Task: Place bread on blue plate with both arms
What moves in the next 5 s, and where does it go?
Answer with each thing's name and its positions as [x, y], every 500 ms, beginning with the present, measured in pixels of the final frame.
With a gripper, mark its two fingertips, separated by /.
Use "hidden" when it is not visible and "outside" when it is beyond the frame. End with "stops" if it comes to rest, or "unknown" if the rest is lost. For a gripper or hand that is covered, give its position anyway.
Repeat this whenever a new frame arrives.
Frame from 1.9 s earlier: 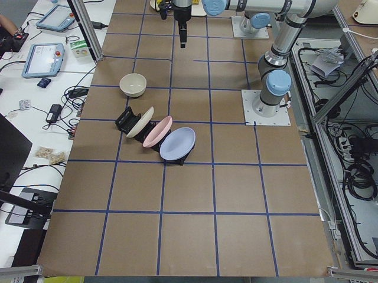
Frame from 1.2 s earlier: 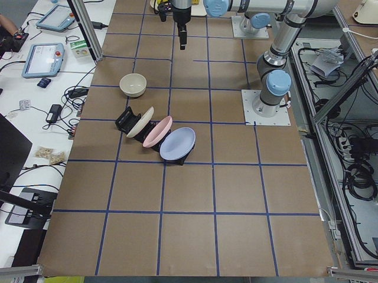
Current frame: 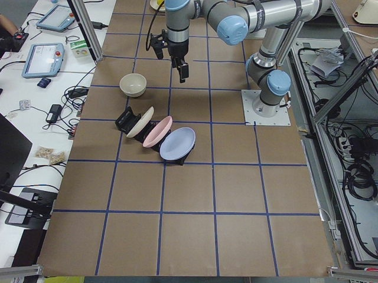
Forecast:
blue plate: [178, 144] [178, 144] [178, 144] [178, 144] [178, 144] [179, 143] [181, 143] [182, 142] [182, 138] [188, 126] [180, 98]
robot's left gripper: [182, 82]/[175, 69] [190, 111]/[181, 96] [192, 139]/[183, 122] [187, 153]/[179, 137] [186, 158]/[179, 142] [188, 159]/[181, 145] [188, 159]/[184, 150] [187, 155]/[187, 155] [184, 153]/[184, 153] [193, 139]/[193, 139] [199, 116]/[199, 116]
robot's right gripper: outside outside outside outside outside [190, 2]/outside [190, 4]/outside [190, 3]/[190, 1] outside outside outside

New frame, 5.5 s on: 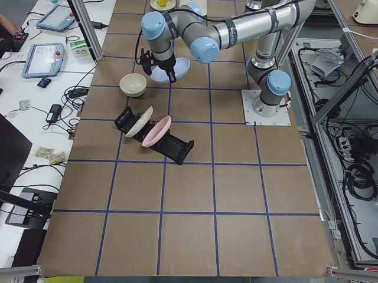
blue plate: [171, 70] [161, 50] [165, 50] [168, 52] [169, 55] stops
yellow ridged bread: hidden hidden [186, 0] [185, 1] [184, 2] [182, 10] [178, 22] [173, 38] [171, 47] [168, 54] [168, 55]
robot's left gripper: [175, 83]/[175, 83] [162, 61]/[162, 61] [166, 60]/[166, 60] [170, 62]/[170, 62] [171, 65]/[171, 65] [170, 67]/[170, 64] [162, 70]/[161, 58] [161, 67]/[160, 55] [173, 56]/[171, 44] [180, 54]/[177, 42] [184, 54]/[182, 42]
robot's right gripper: outside [183, 1]/outside [183, 2]/[183, 1] [184, 4]/[183, 3] [184, 7]/[184, 6] [182, 13]/[182, 12] [176, 26]/[176, 25] [172, 42]/[172, 41] [170, 48]/[170, 47] [171, 50]/[170, 45] [173, 33]/[170, 26]

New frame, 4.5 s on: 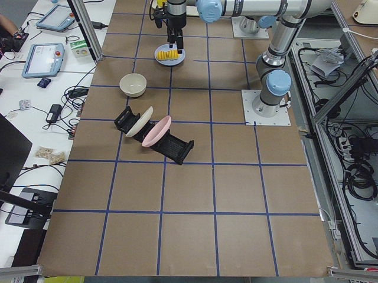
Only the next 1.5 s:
robot's right gripper: [171, 50]/[170, 44] [173, 32]/[170, 25] [182, 11]/[180, 3] outside

